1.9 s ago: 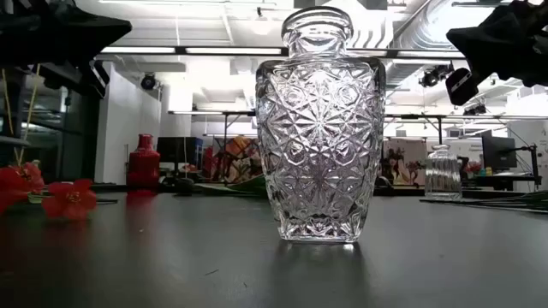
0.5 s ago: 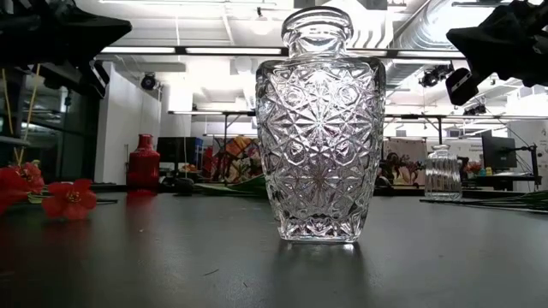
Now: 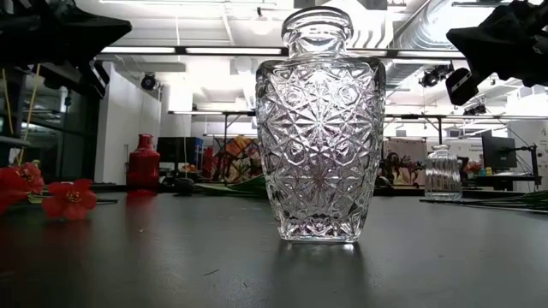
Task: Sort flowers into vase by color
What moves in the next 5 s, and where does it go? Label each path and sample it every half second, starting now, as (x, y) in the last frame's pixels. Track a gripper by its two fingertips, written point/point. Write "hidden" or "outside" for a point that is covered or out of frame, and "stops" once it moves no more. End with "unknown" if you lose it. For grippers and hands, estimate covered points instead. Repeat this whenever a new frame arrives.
red flower bunch: (41, 193) (41, 193) (41, 193) (41, 193) (41, 193) (41, 193) (43, 188) (69, 166) (161, 38) (165, 25) (152, 43)
left gripper: (131, 28)/(129, 24) (131, 22)/(129, 18) (141, 4)/(132, 3) (84, 77)/(44, 58) (58, 123)/(10, 127) (66, 173)/(9, 174) (51, 188)/(31, 189) (68, 151)/(57, 151) outside outside (155, 81)/(148, 79)
right gripper: (446, 36)/(450, 31) (446, 36)/(450, 31) (446, 37)/(450, 31) (445, 42)/(449, 36) (444, 46)/(449, 40) (444, 46)/(449, 40) (444, 47)/(449, 42) (444, 50)/(448, 45) stops

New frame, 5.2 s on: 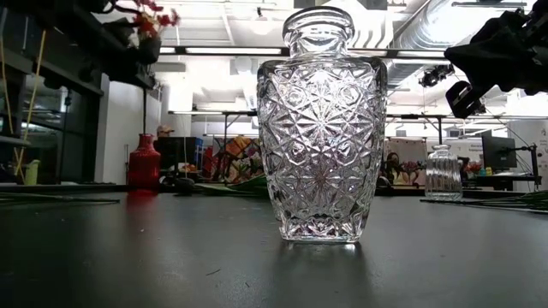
red flower bunch: (152, 47) (144, 39) (144, 34) (149, 41) (152, 46) (157, 56) (163, 66) (169, 76) (174, 84) stops
left gripper: (153, 88)/(146, 86) (146, 80)/(140, 78) (153, 69)/(146, 68) (151, 79)/(143, 77) (152, 82)/(145, 80) (156, 93)/(149, 91) (150, 103)/(148, 94) (144, 112)/(148, 97) (156, 117)/(163, 99) (235, 106)/(241, 93) (267, 121)/(273, 112)

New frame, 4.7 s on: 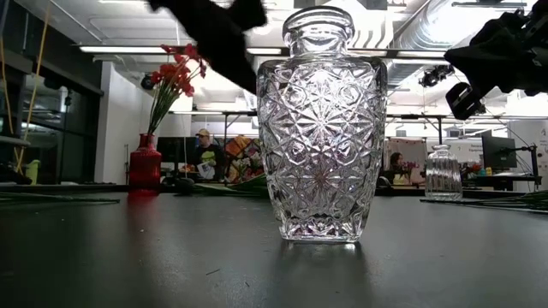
red flower bunch: (261, 184) (261, 184) (261, 184) (261, 184) (263, 184) (279, 143) (293, 87) (279, 26) (217, 14) (170, 18) (157, 25)
left gripper: (267, 101)/(272, 91) (266, 134)/(274, 127) (265, 168)/(276, 163) (248, 184)/(264, 181) (254, 186)/(259, 184) (266, 142)/(269, 140) (278, 86)/(280, 84) outside outside (166, 23)/(163, 19) (154, 25)/(151, 22)

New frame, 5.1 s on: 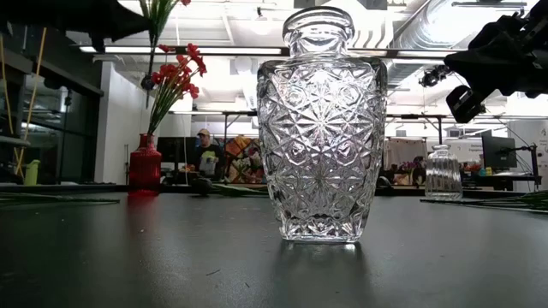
red flower bunch: (158, 26) (152, 29) (165, 39) (171, 50) (175, 58) (173, 69) (171, 75) stops
left gripper: (155, 26)/(152, 22) (146, 33)/(143, 30) (158, 50)/(155, 47) (165, 60)/(163, 56) (167, 71)/(165, 67) (168, 76)/(163, 71) (163, 73)/(160, 65) (153, 50)/(155, 39) (146, 28)/(149, 16) outside outside

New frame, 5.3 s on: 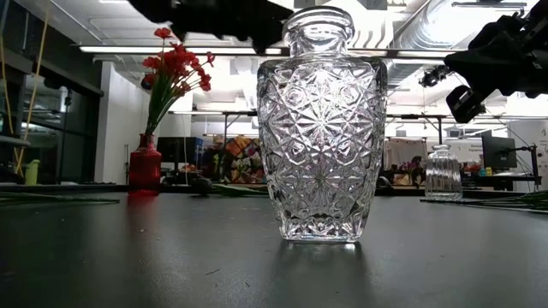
left gripper: (301, 21)/(296, 13) (294, 11)/(289, 9) outside outside outside outside outside outside outside outside outside
right gripper: (444, 61)/(448, 55) (444, 61)/(448, 55) (426, 39)/(427, 36) (418, 46)/(421, 42) (427, 66)/(433, 60) (499, 132)/(514, 118) (543, 155)/(546, 141) (510, 161)/(532, 160) (471, 150)/(517, 151) (506, 150)/(531, 147) (539, 155)/(546, 146)

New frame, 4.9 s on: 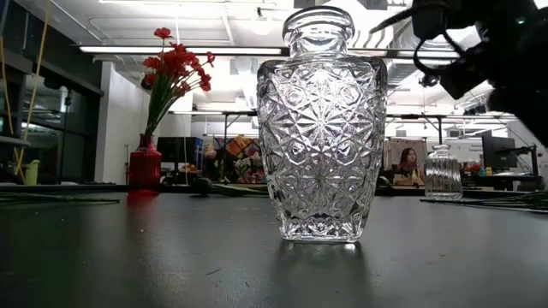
red flower bunch: (518, 202) (518, 202) (518, 202) (506, 174) (495, 147) (411, 80) (264, 9) (196, 17) (165, 23) (134, 30) (141, 38)
right gripper: (546, 154)/(546, 145) (505, 157)/(546, 150) (494, 192)/(546, 192) (486, 179)/(522, 179) (478, 166)/(497, 166) (408, 102)/(415, 100) (277, 11)/(281, 8) (203, 1)/(207, 1) (169, 7)/(172, 5) (134, 14)/(137, 9) (134, 40)/(138, 35)

